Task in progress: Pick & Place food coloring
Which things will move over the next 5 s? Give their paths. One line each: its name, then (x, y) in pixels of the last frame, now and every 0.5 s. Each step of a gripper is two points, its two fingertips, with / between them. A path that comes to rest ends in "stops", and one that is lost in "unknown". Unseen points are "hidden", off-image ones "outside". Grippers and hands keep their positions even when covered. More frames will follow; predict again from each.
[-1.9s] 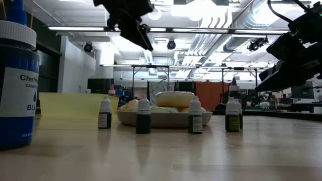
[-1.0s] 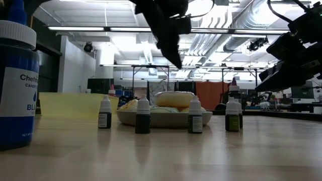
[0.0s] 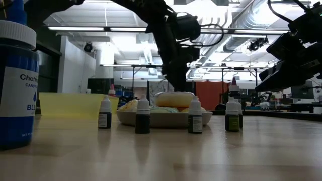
robot's left gripper: (181, 95)/(184, 95) (185, 93)/(181, 96) (194, 93)/(185, 96) (194, 104)/(187, 108) (189, 106)/(182, 109) (191, 108)/(185, 111) (191, 108)/(185, 110) (189, 109)/(186, 110) (188, 109)/(186, 110) (188, 109)/(187, 109) (186, 79)/(186, 79)

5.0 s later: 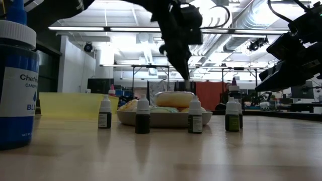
small white-capped food coloring bottle: (187, 81) (174, 71) (153, 63) (120, 74) (98, 87) (87, 94) (81, 94) stops
robot's left gripper: (186, 79)/(186, 79) (174, 65)/(175, 63) (155, 58)/(156, 57) (120, 76)/(122, 75) (92, 89)/(93, 89) (84, 97)/(86, 97) (78, 99)/(80, 100) (78, 103)/(80, 104) (76, 104)/(81, 105) (77, 102)/(81, 103) (83, 96)/(92, 97)

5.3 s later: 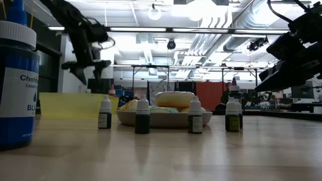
robot's left gripper: (86, 84)/(99, 84) (112, 51)/(122, 48) (136, 44)/(146, 39) (156, 56)/(164, 51) (175, 71)/(183, 64) (178, 84)/(188, 82) (181, 97)/(192, 97) (191, 98)/(202, 97) (193, 105)/(204, 104) (192, 109)/(203, 108) (194, 109)/(202, 108)

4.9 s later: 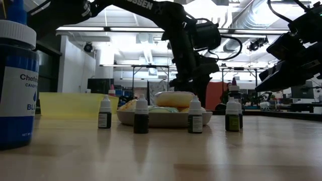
small dark food coloring bottle: hidden hidden hidden hidden hidden hidden hidden hidden (192, 76) (169, 64) (145, 52)
robot's left gripper: (193, 109)/(202, 108) (194, 110)/(200, 110) (195, 112)/(200, 113) (197, 109)/(202, 109) (194, 110)/(199, 110) (194, 110)/(199, 110) (195, 110)/(196, 110) (194, 97)/(196, 97) (192, 74)/(193, 73) (175, 60)/(175, 60) (152, 45)/(152, 44)

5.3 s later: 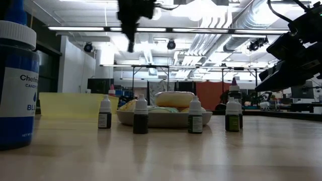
small dark food coloring bottle: (131, 44) (107, 67) (88, 88) hidden hidden hidden hidden hidden hidden hidden hidden
robot's left gripper: (132, 45)/(132, 44) (97, 75)/(98, 75) (88, 86)/(90, 86) (85, 95)/(87, 95) (86, 103)/(88, 103) (85, 104)/(87, 105) (86, 106)/(88, 106) (86, 105)/(92, 106) (95, 89)/(101, 89) (119, 59)/(124, 58) (140, 51)/(142, 49)

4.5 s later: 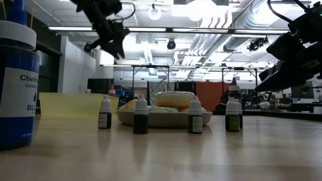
robot's left gripper: (119, 59)/(124, 58) (140, 51)/(142, 49) (174, 58)/(176, 55) (203, 62)/(205, 61) (210, 76)/(211, 74) (220, 80)/(223, 77) (228, 82)/(232, 79) (231, 86)/(236, 82) (232, 92)/(238, 88) (234, 89)/(239, 86) (235, 90)/(240, 87)

